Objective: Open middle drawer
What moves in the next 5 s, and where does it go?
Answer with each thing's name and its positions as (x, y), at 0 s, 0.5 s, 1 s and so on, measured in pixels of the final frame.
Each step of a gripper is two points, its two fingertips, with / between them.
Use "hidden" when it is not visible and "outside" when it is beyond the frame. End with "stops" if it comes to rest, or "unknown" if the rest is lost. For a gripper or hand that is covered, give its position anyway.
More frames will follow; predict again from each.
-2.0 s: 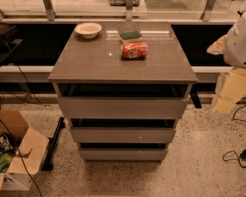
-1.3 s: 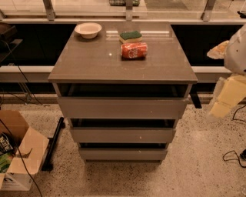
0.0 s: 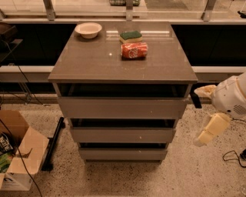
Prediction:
robot gripper: (196, 144)/(194, 91) (192, 147)/(193, 94) (184, 157)/(186, 105) (179, 166)/(184, 115) (173, 169)/(179, 122) (168, 170)/(174, 126) (164, 170)/(172, 131) (159, 169)/(168, 130) (152, 164)/(163, 127) (147, 158)/(158, 125) (142, 152)/(153, 122)

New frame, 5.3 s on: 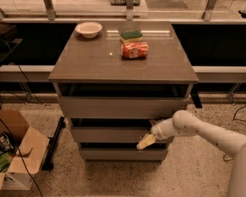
grey drawer: (123, 133) (123, 133) (123, 135) (123, 137) (123, 137) (123, 137) (123, 138) (123, 139) (123, 142) (123, 145) (123, 150)
robot gripper: (138, 148)/(150, 121) (137, 145)/(149, 123) (141, 140)/(147, 128) (141, 141)/(145, 132) (141, 141)/(145, 132) (140, 149)/(149, 130) (141, 153)/(151, 130) (142, 153)/(151, 134) (143, 151)/(150, 139) (146, 160)/(151, 147) (148, 173)/(153, 152)

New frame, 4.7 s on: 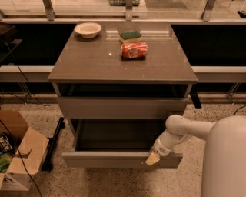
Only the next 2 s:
grey drawer: (123, 146) (123, 150) (123, 150) (123, 150) (123, 153)
robot gripper: (147, 163)/(151, 149) (148, 174)/(154, 151) (149, 178)/(156, 151) (150, 185)/(157, 155) (150, 189)/(157, 162)

